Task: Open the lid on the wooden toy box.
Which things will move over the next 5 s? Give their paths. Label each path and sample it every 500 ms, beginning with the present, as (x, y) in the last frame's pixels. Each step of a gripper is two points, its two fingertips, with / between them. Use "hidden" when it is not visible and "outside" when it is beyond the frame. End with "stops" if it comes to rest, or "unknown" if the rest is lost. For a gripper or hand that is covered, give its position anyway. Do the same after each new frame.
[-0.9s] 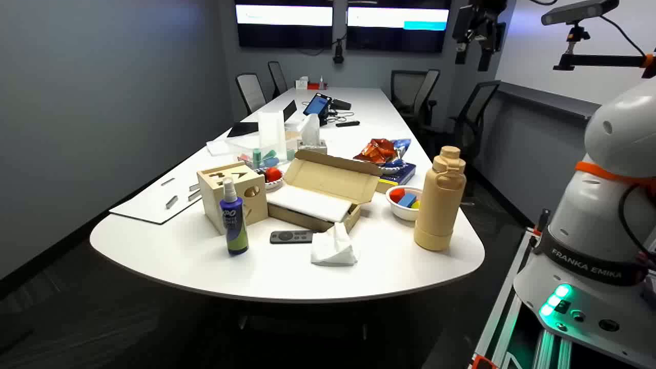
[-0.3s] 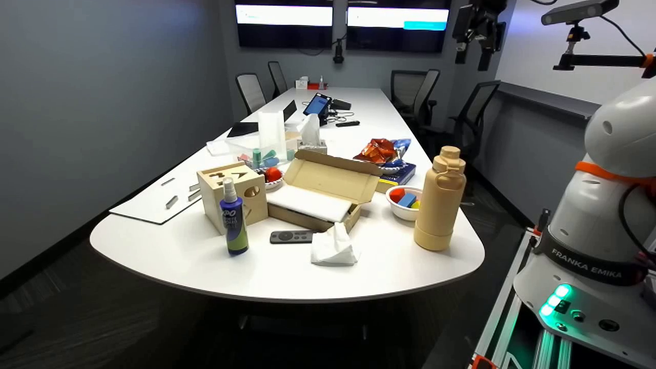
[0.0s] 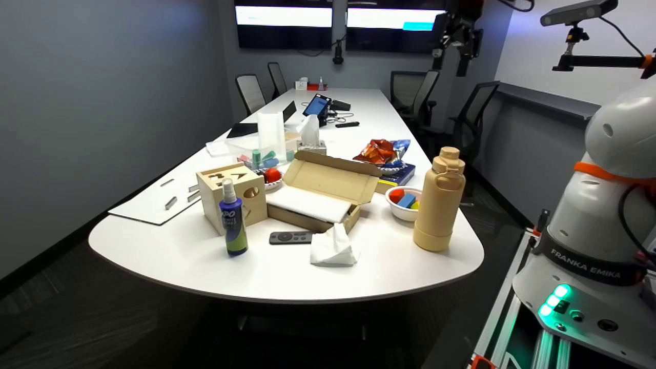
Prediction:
gripper: (462, 76)/(440, 70) (379, 87)/(350, 84) (302, 118)/(265, 118) (274, 138)/(238, 143) (262, 146)/(228, 153) (261, 160)/(228, 168) (260, 162)/(228, 169) (258, 170)/(227, 179) (260, 170)/(230, 180) (263, 172)/(233, 183) (264, 170)/(235, 182)

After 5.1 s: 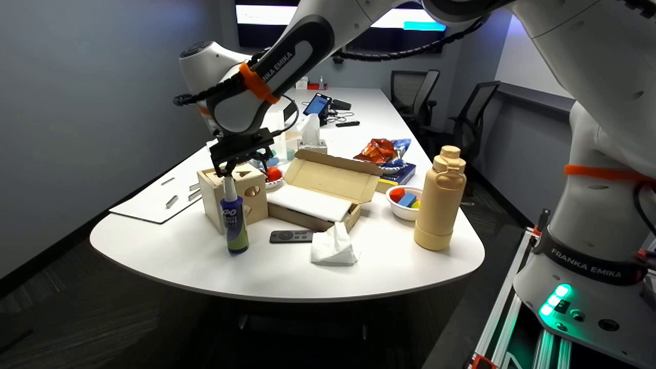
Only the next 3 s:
wooden lid with shape cutouts: (232, 173) (240, 172) (247, 170) (252, 169) stops
gripper: (265, 170)/(237, 182) (270, 168)/(242, 180) (275, 166)/(247, 178) (279, 164)/(253, 176) (282, 163)/(256, 175) (281, 160)/(254, 171) (279, 152)/(252, 163)

